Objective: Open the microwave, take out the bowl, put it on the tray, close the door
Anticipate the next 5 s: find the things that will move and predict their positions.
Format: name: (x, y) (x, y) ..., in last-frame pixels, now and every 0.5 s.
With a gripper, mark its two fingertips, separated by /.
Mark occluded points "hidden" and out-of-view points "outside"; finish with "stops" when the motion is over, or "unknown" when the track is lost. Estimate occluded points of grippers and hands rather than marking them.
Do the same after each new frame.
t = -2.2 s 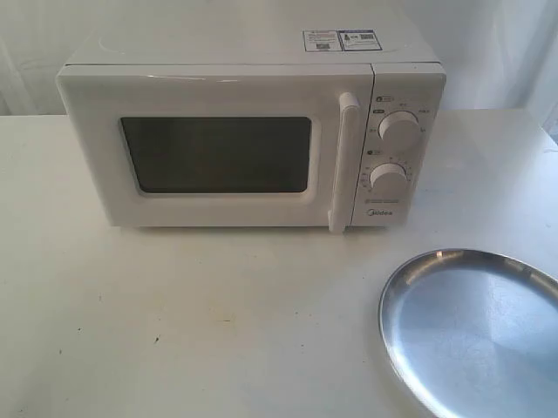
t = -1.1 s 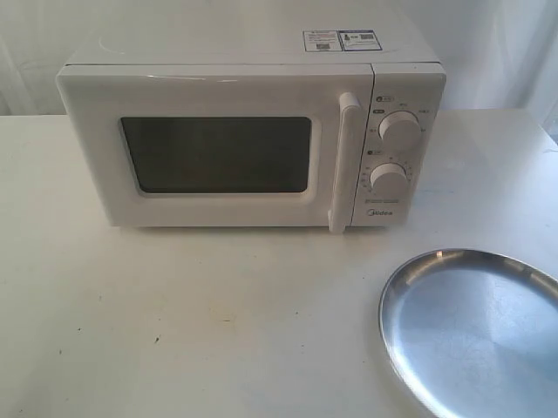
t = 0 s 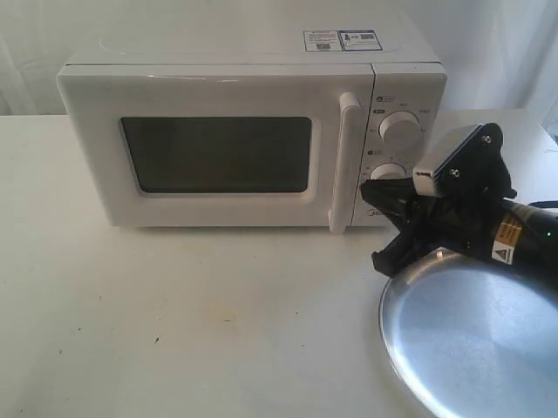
robot's right gripper: (327, 205)/(327, 205) (320, 204)/(326, 189) (303, 191)/(316, 164) (281, 206)/(291, 182) (280, 197)/(290, 175) (283, 189)/(288, 178) (288, 195)/(291, 186) (262, 247)/(262, 246) (291, 221)/(291, 221) (345, 195)/(345, 195) (309, 206)/(322, 177)

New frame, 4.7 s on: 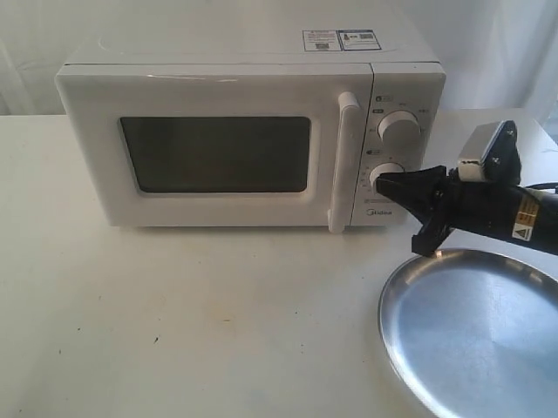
white microwave door: (220, 150) (220, 150) (218, 149) (217, 149) (217, 167) (200, 200) (133, 254) (68, 257) (56, 254) stops
cream bowl: hidden hidden hidden hidden hidden (222, 151) (222, 151) (222, 151) (222, 151) (286, 194) (365, 248)
robot's right gripper: (337, 188)/(337, 187) (309, 187)/(325, 159) (275, 187)/(287, 163) (272, 187)/(283, 165) (270, 231)/(271, 219) (289, 312)/(289, 301) (351, 300)/(351, 300) (276, 190)/(276, 190) (191, 183)/(193, 178) (153, 210)/(163, 169) (196, 250)/(198, 246)

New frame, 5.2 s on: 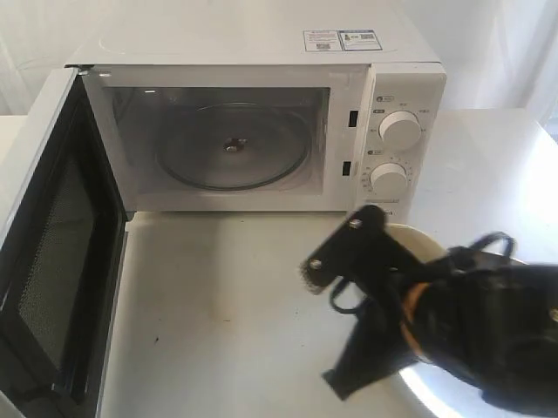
white microwave door: (56, 254) (56, 254) (56, 254) (56, 254) (56, 254) (114, 231) (210, 178) (221, 150) stops
cream bowl: (397, 269) (501, 324) (493, 330) stops
robot's right gripper: (317, 333)/(319, 330) (441, 373)/(460, 354) (305, 282)/(305, 282) outside outside outside (251, 86)/(251, 86) (175, 8)/(175, 8) (479, 222)/(480, 222) (493, 233)/(493, 233) outside

